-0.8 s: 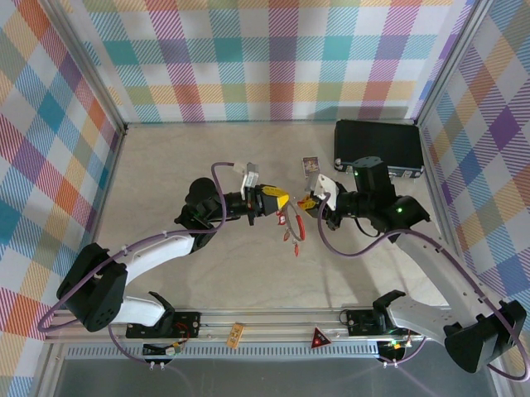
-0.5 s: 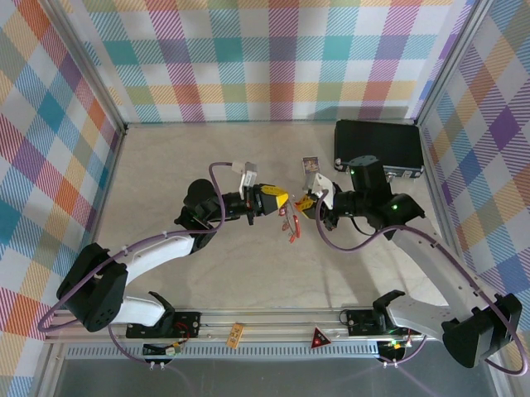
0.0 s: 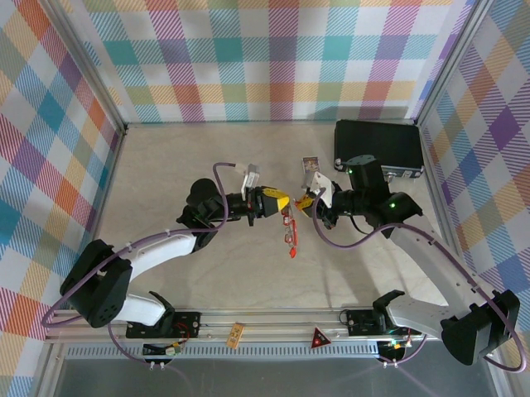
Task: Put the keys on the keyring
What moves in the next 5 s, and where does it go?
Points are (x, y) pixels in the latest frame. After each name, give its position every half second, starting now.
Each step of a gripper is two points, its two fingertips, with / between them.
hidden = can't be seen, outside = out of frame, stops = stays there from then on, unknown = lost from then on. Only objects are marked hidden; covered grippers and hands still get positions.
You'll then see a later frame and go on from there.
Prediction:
metal keyring with red key tags: (291, 225) (293, 224) (295, 223) (288, 215) (262, 174) (241, 161) (246, 180) (254, 198) (257, 215) (255, 224) (255, 228)
robot's left gripper: (287, 197)/(287, 197) (288, 202)/(289, 202) (285, 193)/(289, 204) (246, 170)/(265, 184) (224, 167)/(248, 178) (212, 170)/(238, 181) stops
robot's right gripper: (300, 205)/(300, 205) (301, 201)/(301, 200) (301, 200)/(301, 200) (297, 191)/(297, 191) (264, 148)/(264, 148) (243, 137)/(243, 137) (254, 163)/(254, 163) (261, 189)/(261, 189) (265, 218)/(265, 218) (263, 236)/(264, 235) (263, 259)/(265, 258)

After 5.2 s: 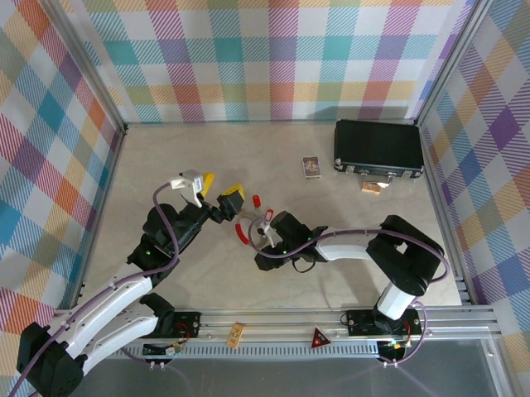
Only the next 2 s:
robot's left gripper: (213, 175)/(239, 184) (201, 181)/(230, 183) (185, 185)/(217, 180) (157, 197)/(186, 192) (159, 202)/(187, 197)
robot's right gripper: (258, 261)/(266, 257) (270, 244)/(293, 230) (326, 203)/(357, 199) (356, 195)/(386, 197) (352, 195)/(380, 195)

